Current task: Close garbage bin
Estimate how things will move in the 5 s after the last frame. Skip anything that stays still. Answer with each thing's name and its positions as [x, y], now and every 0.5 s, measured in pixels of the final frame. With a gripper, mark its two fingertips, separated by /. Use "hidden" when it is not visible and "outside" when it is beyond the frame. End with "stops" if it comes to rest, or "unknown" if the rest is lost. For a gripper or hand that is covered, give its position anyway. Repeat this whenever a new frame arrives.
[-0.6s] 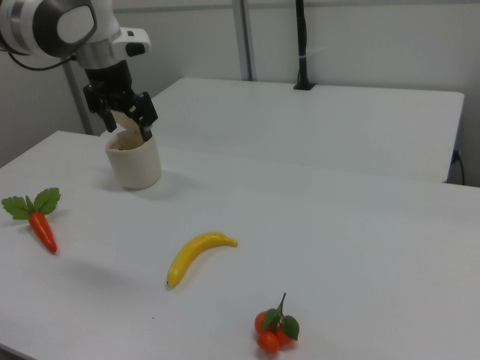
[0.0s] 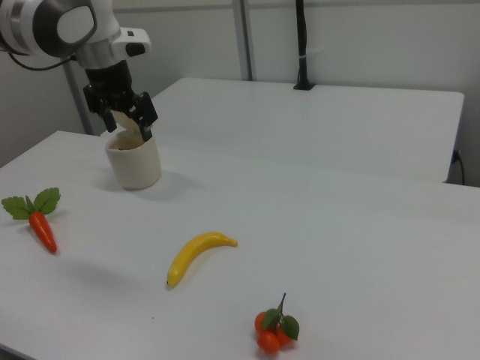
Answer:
gripper: [148, 138]/[116, 131] [146, 142]/[121, 136] [134, 140]/[132, 140] [144, 138]/[143, 138] [147, 117]/[146, 117] [142, 93]/[142, 92] [138, 85]/[138, 85] [135, 91]/[135, 91] [136, 95]/[135, 95] [137, 102]/[137, 102] [137, 106]/[137, 106]

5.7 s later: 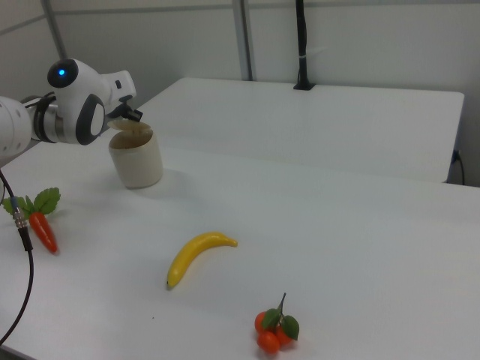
gripper: [135, 118]/[135, 118] [132, 128]/[131, 128] [132, 140]/[132, 140] [128, 143]/[128, 143] [126, 143]/[125, 143] [122, 136]/[122, 136] [128, 128]/[128, 128] [130, 134]/[121, 131] [128, 131]/[98, 120] [138, 131]/[107, 120] [137, 134]/[104, 125]

